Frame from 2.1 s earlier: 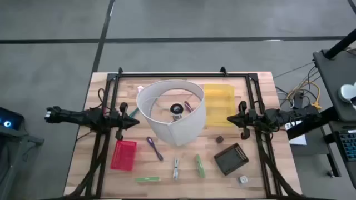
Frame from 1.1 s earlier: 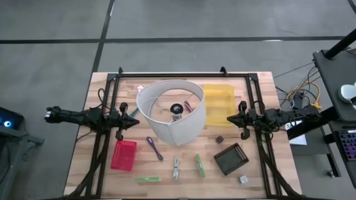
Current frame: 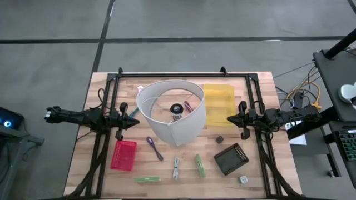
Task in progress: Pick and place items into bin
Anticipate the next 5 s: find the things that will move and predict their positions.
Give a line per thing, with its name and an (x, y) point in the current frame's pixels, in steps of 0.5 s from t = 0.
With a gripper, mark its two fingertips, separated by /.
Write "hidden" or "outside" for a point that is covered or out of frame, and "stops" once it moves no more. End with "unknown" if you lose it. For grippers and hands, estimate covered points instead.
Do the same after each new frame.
robot's left gripper: (140, 122)/(140, 122) (140, 122)/(140, 122) (140, 122)/(140, 122) (138, 118)/(138, 118) (135, 110)/(135, 110) (134, 107)/(133, 108) stops
robot's right gripper: (226, 119)/(226, 119) (226, 119)/(226, 119) (226, 117)/(226, 117) (229, 109)/(229, 109) (228, 109)/(228, 105) (223, 118)/(224, 114) (220, 129)/(223, 125) (218, 139)/(222, 135) (218, 141)/(222, 137) stops

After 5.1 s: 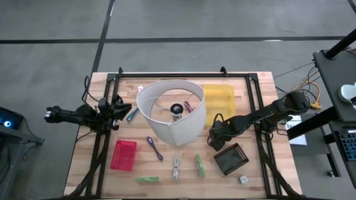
robot's right gripper: (219, 141)/(222, 139) (214, 143)/(217, 140) (219, 156)/(218, 151) (225, 161)/(224, 156) (224, 163)/(223, 158) (224, 164)/(223, 157) (225, 167)/(225, 161) (238, 178)/(242, 173) (241, 179)/(251, 174) (237, 182)/(247, 177) (239, 181)/(247, 177)

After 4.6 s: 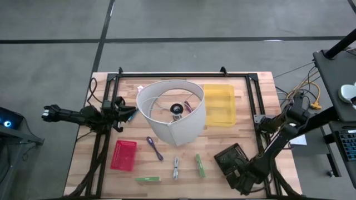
robot's right gripper: (237, 181)/(247, 177) (239, 181)/(246, 177) (240, 189)/(242, 185) (233, 161)/(236, 157) (231, 158)/(234, 155) (231, 158)/(235, 156) (230, 160)/(236, 156) (209, 149)/(214, 144) (204, 158)/(210, 153) (195, 173)/(201, 167) (198, 171)/(204, 165)

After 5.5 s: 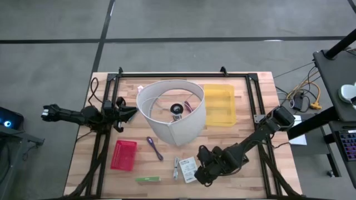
flat green and white box: (190, 169) (190, 169) (190, 169) (190, 169) (190, 169) (186, 172) (186, 173) (185, 173) (184, 174) (182, 175) (179, 169)
robot's left gripper: (138, 109)/(138, 110) (138, 108)/(138, 109) (138, 108)/(138, 110) (139, 109)/(139, 110) (140, 110)/(140, 111) (140, 110)/(140, 111) (140, 110)/(140, 111) (140, 110)/(140, 111) (140, 110)/(140, 111) (140, 110)/(140, 111) (141, 121)/(140, 123)
robot's right gripper: (199, 169)/(204, 162) (193, 167)/(200, 161) (183, 171)/(190, 167) (189, 170)/(197, 168) (193, 171)/(200, 168) (189, 176)/(196, 175) (190, 177)/(194, 176) (194, 176)/(194, 176) (193, 177)/(193, 177) (191, 176)/(191, 176) (187, 171)/(187, 171)

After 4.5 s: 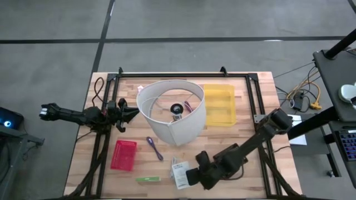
flat green and white box: (182, 175) (179, 169) (176, 164) (173, 160) (172, 156) (171, 152) (170, 153) (169, 154) (170, 156) (171, 159) (171, 160)
robot's left gripper: (140, 110)/(140, 111) (141, 121)/(140, 123) (142, 136)/(138, 138) (144, 141)/(141, 143) (151, 143)/(149, 145) (158, 139)/(157, 141) (159, 138)/(158, 141) (159, 139)/(158, 141) (160, 145)/(159, 147) (164, 148)/(163, 150) (164, 148)/(163, 150)
robot's right gripper: (191, 176)/(191, 176) (187, 171)/(187, 171) (184, 164)/(184, 164) (180, 161)/(180, 161) (180, 159)/(180, 159) (179, 154)/(179, 154) (178, 148)/(178, 148) (178, 155)/(178, 155) stops

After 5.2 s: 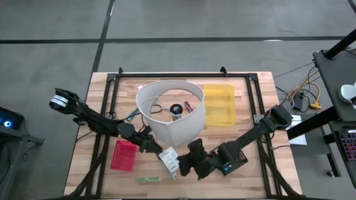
flat green and white box: (171, 159) (171, 159) (171, 159) (171, 159) (171, 159) (171, 159) (170, 157) (168, 157) (164, 160) (162, 161) (159, 162)
robot's left gripper: (163, 150)/(163, 152) (161, 154)/(160, 156) (161, 154)/(160, 156) (161, 154)/(160, 156) (161, 154)/(160, 156) (161, 154)/(160, 156) (161, 154)/(160, 156) (161, 153)/(160, 156) (157, 149)/(151, 154) (152, 155)/(145, 163) (155, 153)/(149, 161)
robot's right gripper: (177, 159)/(177, 158) (180, 176)/(182, 169) (182, 177)/(182, 168) (183, 171)/(180, 163) (180, 167)/(177, 161) (179, 164)/(176, 158) (177, 161)/(176, 158) (174, 160)/(174, 159) (170, 165)/(170, 164) (167, 166)/(168, 165) (164, 166)/(165, 165)

